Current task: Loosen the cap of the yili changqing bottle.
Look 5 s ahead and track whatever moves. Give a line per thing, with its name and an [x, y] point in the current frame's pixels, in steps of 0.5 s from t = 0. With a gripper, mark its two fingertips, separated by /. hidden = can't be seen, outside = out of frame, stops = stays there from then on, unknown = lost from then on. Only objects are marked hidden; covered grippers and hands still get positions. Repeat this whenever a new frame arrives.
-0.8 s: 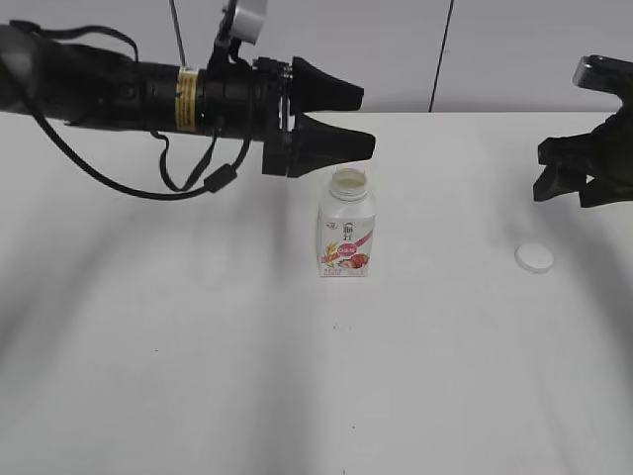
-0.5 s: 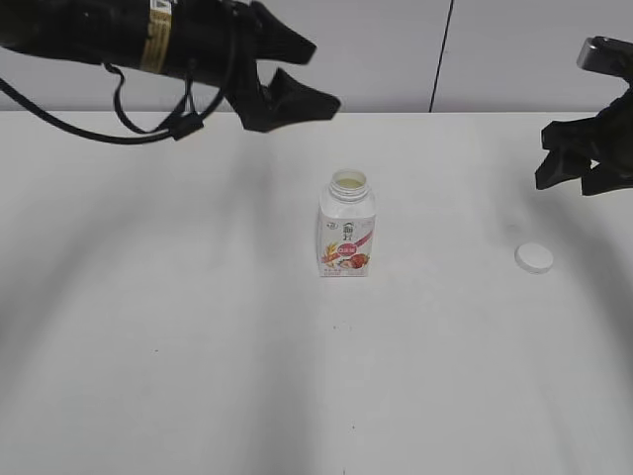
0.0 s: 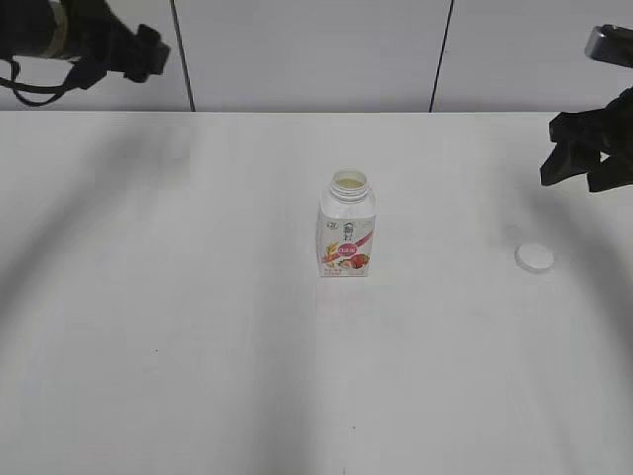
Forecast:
robot's left gripper: [123, 26]/[168, 48] [45, 106]/[100, 110] [57, 136]/[113, 136] outside/[42, 159] outside outside stops
robot's right gripper: [546, 180]/[589, 185] [548, 192]/[590, 197] [549, 196]/[592, 202] [603, 210]/outside outside outside outside stops

